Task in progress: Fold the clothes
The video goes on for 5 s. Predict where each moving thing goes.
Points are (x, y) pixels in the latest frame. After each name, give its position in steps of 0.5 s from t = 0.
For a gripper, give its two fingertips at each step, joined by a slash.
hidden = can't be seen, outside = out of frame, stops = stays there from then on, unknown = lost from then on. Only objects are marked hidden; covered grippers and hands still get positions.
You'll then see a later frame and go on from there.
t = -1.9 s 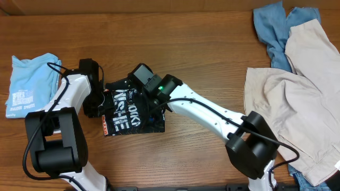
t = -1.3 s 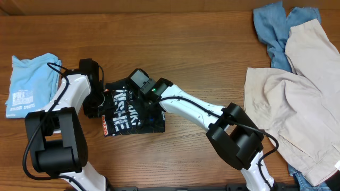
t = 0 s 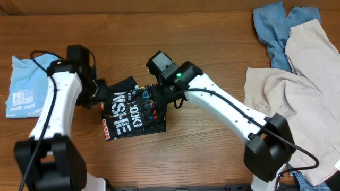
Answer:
black printed shirt: (133, 110) (133, 110) (133, 110) (135, 118) (139, 116) (139, 116) (139, 116) (139, 116) (136, 114) (107, 98) (68, 86)
robot's left gripper: (96, 101)/(105, 99) (104, 86)/(111, 85) (110, 103)/(118, 101) (113, 120)/(116, 119) (115, 115)/(122, 112) (104, 98)/(126, 95) (122, 95)/(141, 94) (134, 96)/(145, 97) (135, 98)/(135, 98) (85, 85)/(86, 85) (48, 70)/(48, 70)
robot's right gripper: (162, 99)/(164, 97) (153, 122)/(156, 121) (154, 134)/(157, 133) (161, 126)/(165, 126) (173, 112)/(177, 112) (178, 108)/(183, 107) (179, 106)/(184, 106) (179, 107)/(185, 107) (186, 103)/(192, 103) (207, 89)/(214, 88) (211, 87)/(218, 86)

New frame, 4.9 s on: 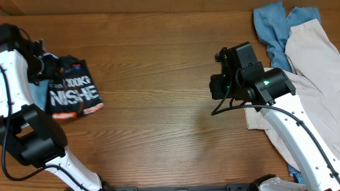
black printed shirt: (73, 88) (49, 77) (38, 77) (38, 80) (37, 84) stops
robot's left gripper: (54, 75)/(54, 75) (29, 62)/(30, 62) (13, 63)/(13, 63) (8, 71)/(8, 71) outside/(15, 72) (33, 64)/(54, 58) (93, 62)/(118, 61) (96, 76)/(124, 76) (78, 94)/(115, 102) (81, 127)/(116, 134) (81, 128)/(116, 135)
robot's right gripper: (211, 87)/(218, 86) (211, 88)/(219, 87) (212, 87)/(219, 86) (212, 87)/(220, 86) (213, 86)/(221, 86) (206, 73)/(222, 71) (201, 63)/(227, 60) (217, 65)/(245, 67) (244, 94)/(274, 97) (244, 110)/(274, 114) (253, 110)/(284, 113)

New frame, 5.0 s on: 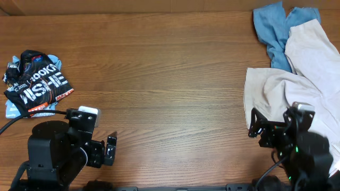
robot's left gripper: (81, 128)/(116, 135) (82, 128)/(116, 135) (82, 128)/(116, 135) (82, 128)/(116, 135) (81, 128)/(116, 134) (85, 125)/(117, 128) (85, 105)/(117, 108) (91, 110)/(121, 114) stops
robot's right gripper: (253, 110)/(284, 113) (247, 108)/(276, 108) (239, 113)/(266, 110) stops

